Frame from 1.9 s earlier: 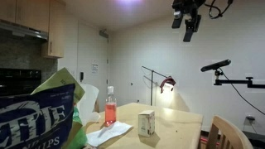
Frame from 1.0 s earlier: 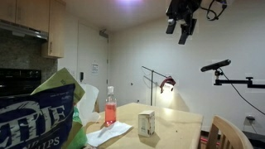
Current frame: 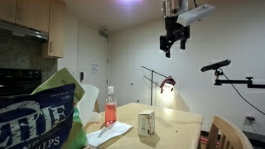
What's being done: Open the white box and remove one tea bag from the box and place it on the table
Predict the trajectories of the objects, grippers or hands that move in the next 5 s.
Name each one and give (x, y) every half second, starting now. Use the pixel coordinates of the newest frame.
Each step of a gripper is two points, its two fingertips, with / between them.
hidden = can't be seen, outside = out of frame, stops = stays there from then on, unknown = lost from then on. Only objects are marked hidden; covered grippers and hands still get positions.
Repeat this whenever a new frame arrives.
gripper: (181, 49)/(168, 57) (183, 52)/(174, 65) (176, 58)/(168, 72) (169, 66)/(162, 79) (157, 83)/(152, 95) (153, 90)/(150, 102) (148, 93)/(146, 106) (146, 96)/(144, 109) (145, 100)/(144, 112) (145, 101)/(144, 113) (147, 104)/(146, 117)

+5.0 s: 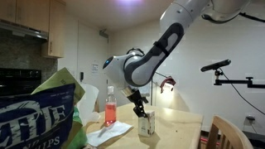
white tea box: (147, 123) (147, 123) (147, 123) (147, 123) (147, 123) (148, 122) (148, 122) (148, 117) (149, 112) (146, 111) (155, 111)
gripper: (147, 104)/(146, 117) (147, 104)/(147, 117) (148, 103)/(147, 116) (148, 102)/(147, 115) (148, 102)/(147, 115) (149, 100)/(149, 113) (151, 101)/(151, 109) (152, 102)/(152, 103) (155, 94)/(155, 94) (154, 92)/(154, 92) (162, 89)/(162, 89)

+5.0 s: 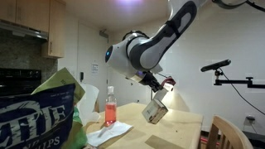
white tea box: (155, 111) (170, 109) (172, 116) (172, 124) (171, 127) (169, 129) stops
gripper: (162, 89)/(162, 89) (173, 86)/(173, 86) (176, 94)/(176, 94) (173, 101)/(173, 102) (167, 100)/(169, 101) (159, 93)/(167, 100) (152, 91)/(158, 99) (159, 110)/(159, 110) (169, 116)/(169, 117) stops

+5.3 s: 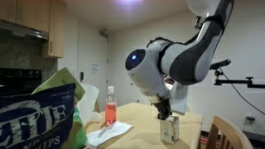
white tea box: (169, 129) (169, 129) (169, 129) (169, 129) (169, 128) (169, 128) (167, 127) (165, 125) (164, 125) (166, 126) (170, 129)
gripper: (170, 114)/(170, 114) (169, 114)/(169, 114) (169, 113)/(169, 113) (169, 109)/(169, 109) (165, 103)/(165, 104) (164, 103)/(164, 103) (161, 107)/(161, 107) (158, 110)/(158, 110) (158, 111)/(157, 111) (160, 114)/(160, 114) (167, 119)/(167, 119)

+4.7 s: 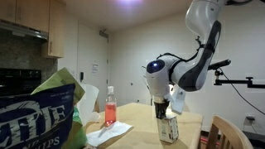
white tea box: (168, 128) (172, 130) (173, 130) (173, 130) (173, 130) (173, 130) (173, 130) (173, 130) (173, 130) (175, 132) (171, 133)
gripper: (164, 117)/(164, 117) (169, 119)/(169, 119) (171, 114)/(171, 114) (171, 102)/(171, 102) (169, 97)/(169, 97) (173, 95)/(173, 99) (177, 91)/(177, 103) (175, 94)/(178, 108) (170, 101)/(172, 110) (166, 107)/(166, 109) (165, 109)/(165, 109)

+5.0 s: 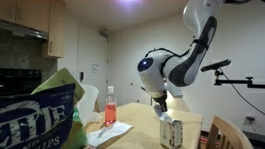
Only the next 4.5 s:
white tea box: (171, 133) (171, 133) (172, 133) (172, 133) (172, 133) (172, 133) (174, 134) (177, 136) stops
gripper: (165, 109)/(165, 109) (168, 108)/(168, 108) (168, 110)/(168, 110) (166, 113)/(166, 114) (165, 113)/(165, 113) (164, 113)/(164, 114) (162, 111)/(165, 117) (161, 106)/(167, 119) (163, 101)/(167, 115) (172, 94)/(174, 109)

